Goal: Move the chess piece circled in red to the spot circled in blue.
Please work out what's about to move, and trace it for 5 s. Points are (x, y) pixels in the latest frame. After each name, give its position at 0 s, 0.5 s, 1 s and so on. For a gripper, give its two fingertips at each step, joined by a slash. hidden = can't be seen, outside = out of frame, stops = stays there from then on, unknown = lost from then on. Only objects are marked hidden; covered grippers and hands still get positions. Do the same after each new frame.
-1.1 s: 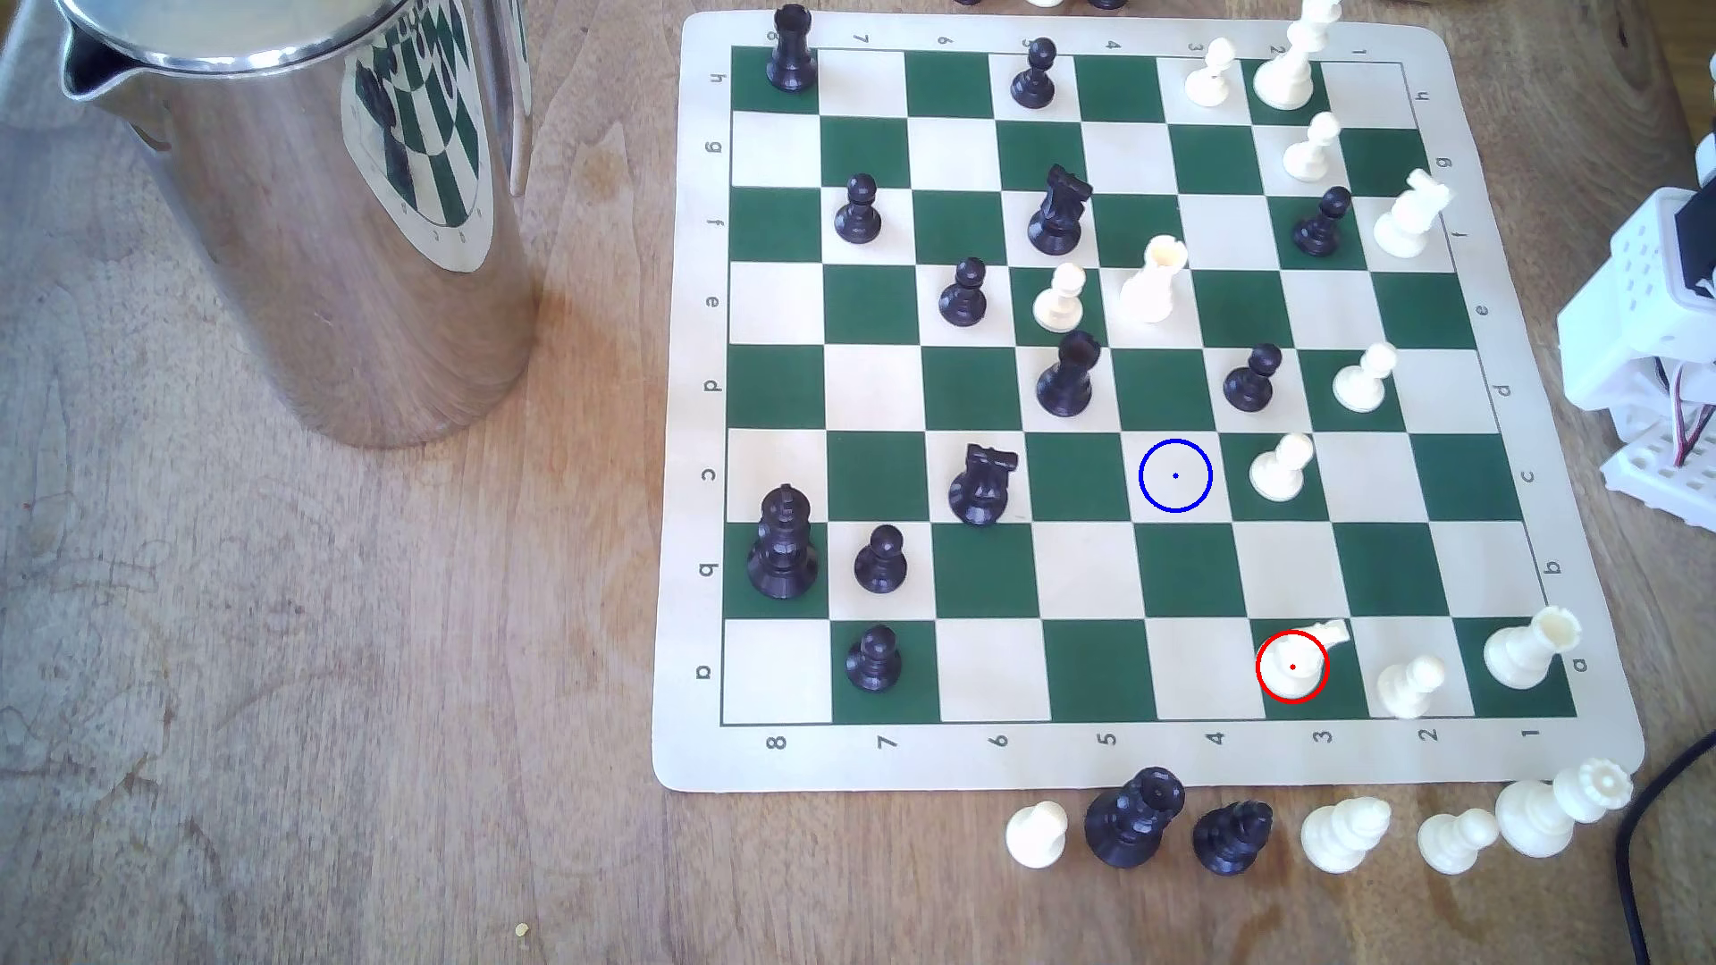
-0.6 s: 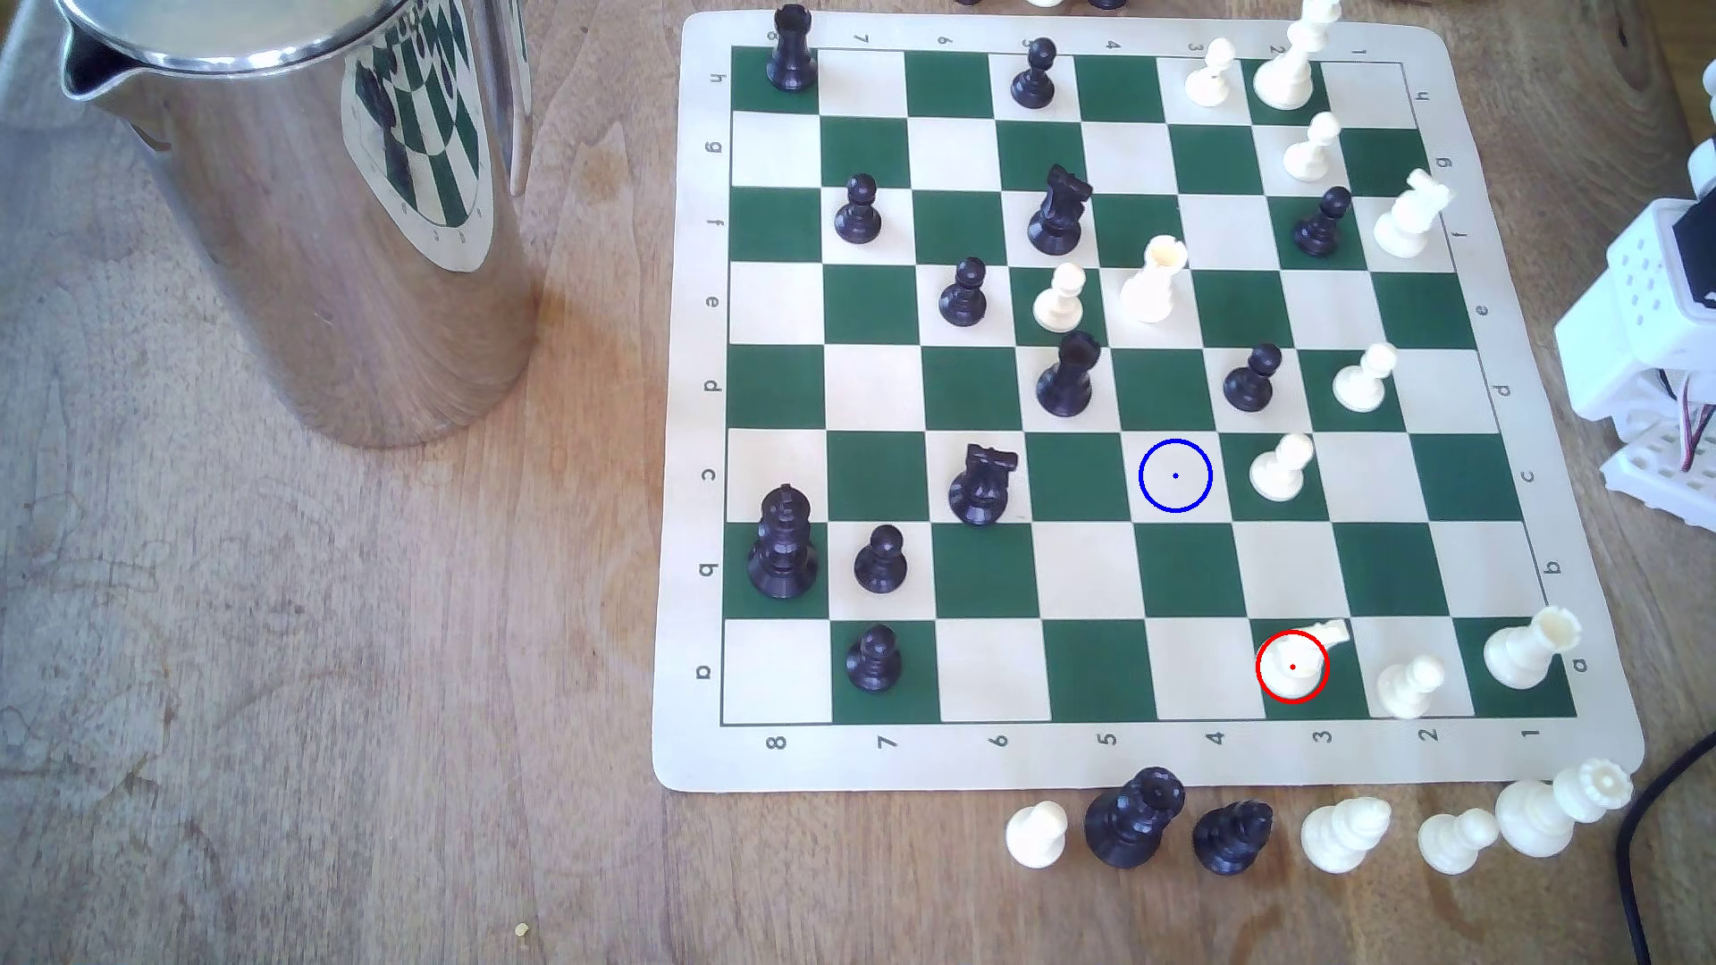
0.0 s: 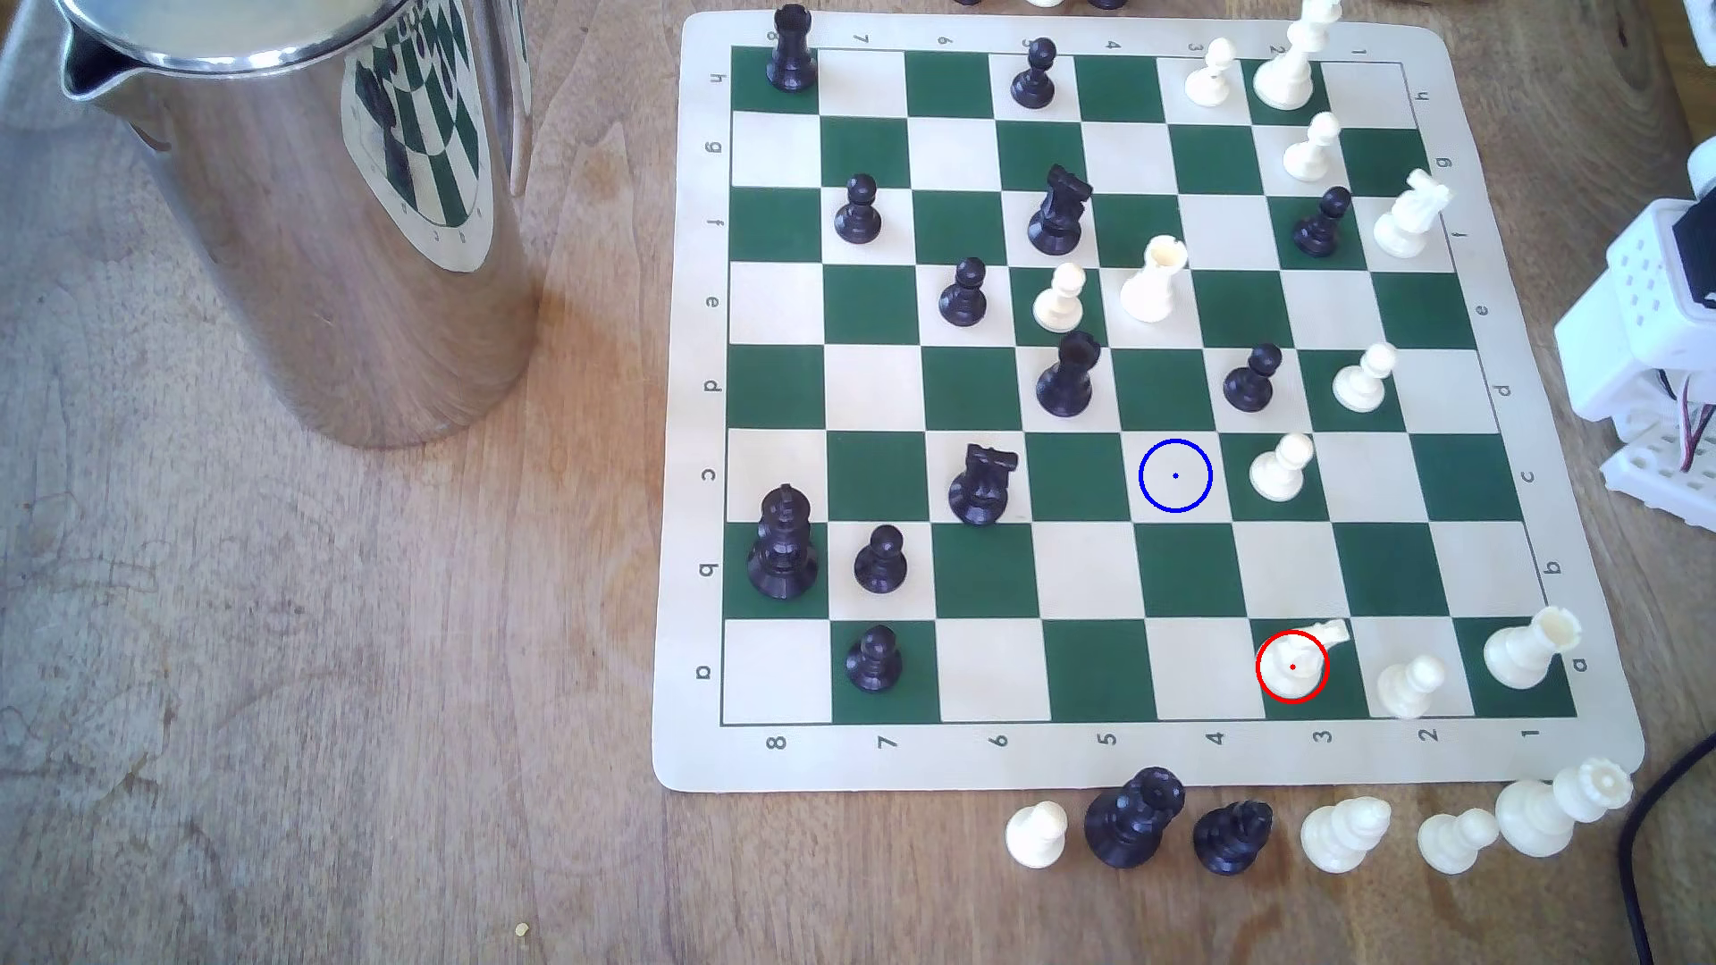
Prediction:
white chess knight: (1300, 659) (1300, 659) (1300, 659) (1300, 659) (1300, 659) (1300, 659) (1300, 659) (1294, 627) (1254, 528) (1196, 452) (1185, 462)
gripper: outside (1285, 295)/(1284, 294) (1356, 486)/(1316, 433) (1296, 573)/(1251, 508) (1288, 640)/(1254, 585) (1263, 663)/(1238, 619) (1261, 691)/(1252, 675) (1247, 678)/(1243, 670) (1193, 547)/(1189, 539) (1119, 470)/(1118, 463) (1135, 497)/(1133, 490)

